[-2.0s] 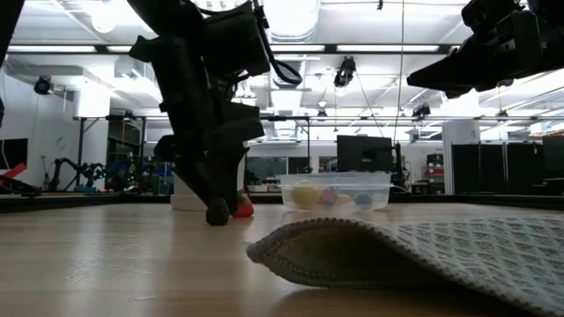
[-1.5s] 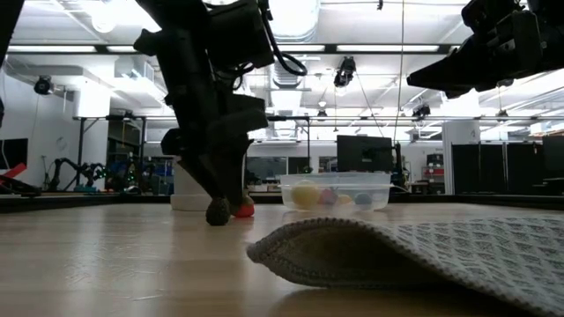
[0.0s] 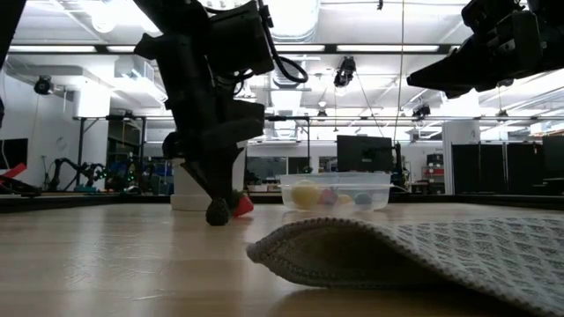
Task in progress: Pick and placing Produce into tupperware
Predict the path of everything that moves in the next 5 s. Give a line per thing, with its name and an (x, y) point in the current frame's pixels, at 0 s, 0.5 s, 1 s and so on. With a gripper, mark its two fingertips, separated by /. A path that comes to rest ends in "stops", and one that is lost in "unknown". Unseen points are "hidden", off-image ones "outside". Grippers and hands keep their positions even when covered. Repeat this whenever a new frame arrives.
red strawberry: (241, 204) (233, 199) (266, 166) (307, 133) (330, 146) (336, 158) (339, 167) (343, 181) (348, 198) stops
robot's left gripper: (224, 208)/(225, 208) (215, 202)/(215, 202) (245, 173)/(245, 173) (295, 129)/(295, 129) (315, 150)/(315, 150) (325, 176)/(325, 176) (326, 178)/(326, 178) (325, 177)/(327, 178) (323, 139)/(325, 139) (274, 99)/(270, 99) (234, 151)/(216, 153)

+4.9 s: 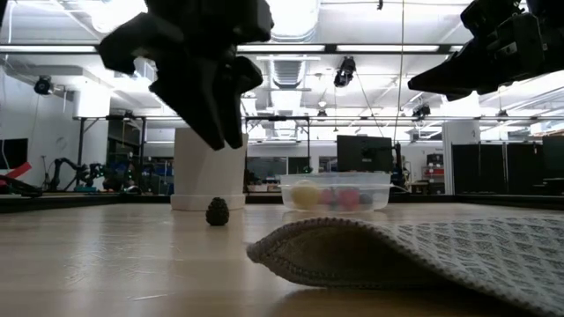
blackberry: (218, 212) (218, 212) (218, 212) (218, 212) (218, 212) (218, 212) (219, 212) (257, 186) (293, 162) (315, 148) (331, 151)
robot's left gripper: (234, 145)/(219, 146) (223, 180)/(203, 183) (223, 211)/(204, 215) (224, 216)/(207, 221) (225, 215)/(209, 220) (224, 216)/(210, 220) (220, 217)/(214, 219) (241, 200)/(237, 202) (295, 158)/(293, 160) (323, 141)/(322, 143) (334, 153)/(333, 156)

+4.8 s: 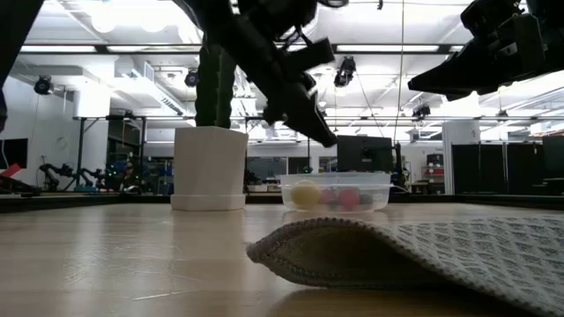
blackberry: (329, 139) (334, 169) (336, 183) (334, 192) (332, 195) stops
robot's left gripper: (328, 141)/(328, 143) (340, 163)/(340, 166) (340, 177)/(340, 182) (338, 177)/(338, 182) (338, 173)/(338, 183) (317, 125)/(312, 135) (197, 97)/(179, 99) (69, 79)/(22, 69) outside outside outside

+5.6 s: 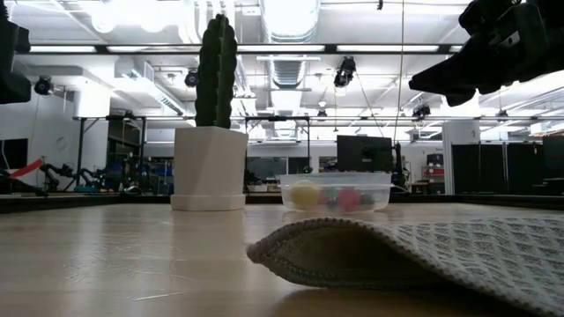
red strawberry: hidden hidden hidden (74, 176) (166, 170) (257, 163) (334, 161) (349, 171) (355, 184) (355, 195) (355, 195)
robot's left gripper: outside outside outside (101, 155)/(101, 155) (269, 123)/(269, 123) (328, 112)/(328, 112) (345, 147)/(345, 147) (365, 160)/(365, 160) (366, 161)/(366, 161) (369, 144)/(370, 150) outside

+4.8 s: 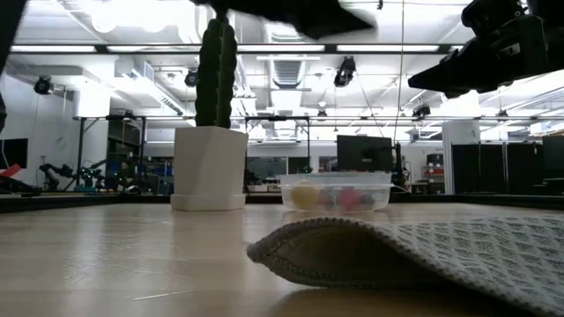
robot's left gripper: (373, 37)/(373, 35) outside (188, 56)/(184, 51) (172, 67)/(168, 62) (147, 96)/(144, 93) (142, 89)/(142, 89) (144, 91)/(144, 91) (144, 92)/(144, 92) (144, 96)/(144, 96) (144, 101)/(144, 101) (137, 92)/(137, 92)
robot's right gripper: (411, 83)/(409, 85) (411, 82)/(409, 83) (406, 63)/(404, 66) (403, 60)/(401, 62) (403, 60)/(401, 62) (401, 49)/(400, 51) (436, 4)/(436, 4) (432, 51)/(432, 51) (452, 63)/(452, 63) (449, 81)/(449, 81) (448, 83)/(448, 83)

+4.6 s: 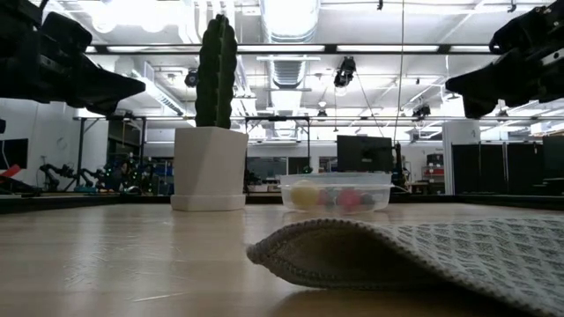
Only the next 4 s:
robot's left gripper: (143, 101)/(143, 101) (136, 91)/(136, 91) stops

